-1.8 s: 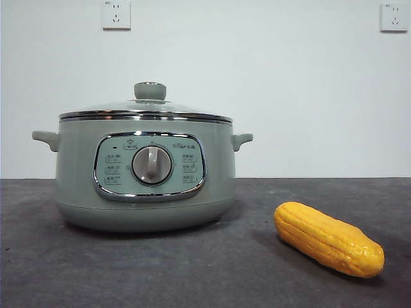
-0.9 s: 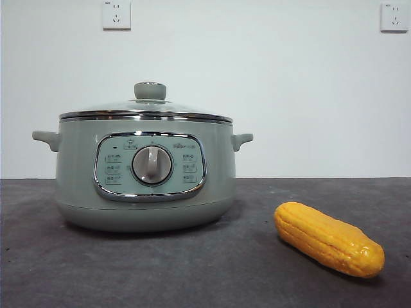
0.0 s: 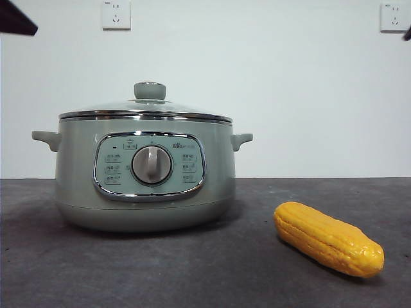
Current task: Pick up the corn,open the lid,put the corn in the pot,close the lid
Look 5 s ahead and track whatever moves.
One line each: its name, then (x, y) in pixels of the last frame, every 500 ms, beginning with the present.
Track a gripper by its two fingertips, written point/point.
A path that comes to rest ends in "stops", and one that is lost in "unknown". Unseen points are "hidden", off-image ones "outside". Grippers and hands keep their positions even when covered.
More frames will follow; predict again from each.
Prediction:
yellow corn cob: (329, 239) (329, 239) (329, 239) (329, 239) (362, 180) (395, 113) (403, 88) (402, 86) (386, 86) (275, 15) (171, 98)
glass pot lid with knob: (146, 107) (146, 107) (146, 107) (146, 107) (146, 107) (146, 107) (146, 107) (146, 107) (144, 105) (73, 37) (13, 19)
left gripper: (36, 31)/(55, 0) outside outside (58, 12)/(83, 0) (79, 41)/(110, 22) (108, 70)/(147, 49) (131, 96)/(175, 86) (138, 97)/(169, 95) (136, 92)/(164, 92) (64, 19)/(92, 18) outside
right gripper: (405, 39)/(410, 83) (296, 92)/(373, 134) (274, 206)/(355, 210) (278, 238)/(341, 229) (322, 188)/(370, 182) (368, 128)/(402, 127) (380, 103)/(410, 104) (377, 101)/(410, 102) (354, 97)/(395, 98) (248, 20)/(288, 18) (152, 101)/(183, 101)

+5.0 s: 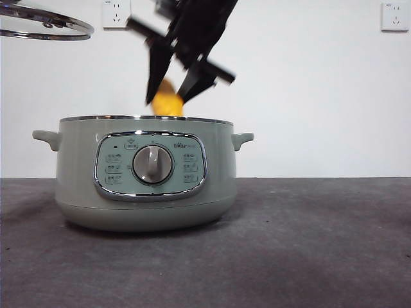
glass pot lid with knob: (11, 19) (16, 18) (17, 17) (31, 27) (85, 59) (131, 93) (145, 104) (146, 107) stops
left gripper: outside outside outside (19, 6)/(47, 8) (74, 38)/(104, 38) (122, 76)/(152, 75) (137, 93)/(166, 91) (139, 96)/(167, 96) (123, 56)/(161, 42) outside outside
right gripper: (148, 104)/(179, 105) (138, 153)/(168, 154) (123, 158)/(177, 171) (178, 43)/(219, 54) outside (383, 13)/(410, 33) (372, 41)/(410, 61) (366, 39)/(410, 59) (367, 40)/(410, 60) (371, 40)/(410, 60) (371, 40)/(410, 60)

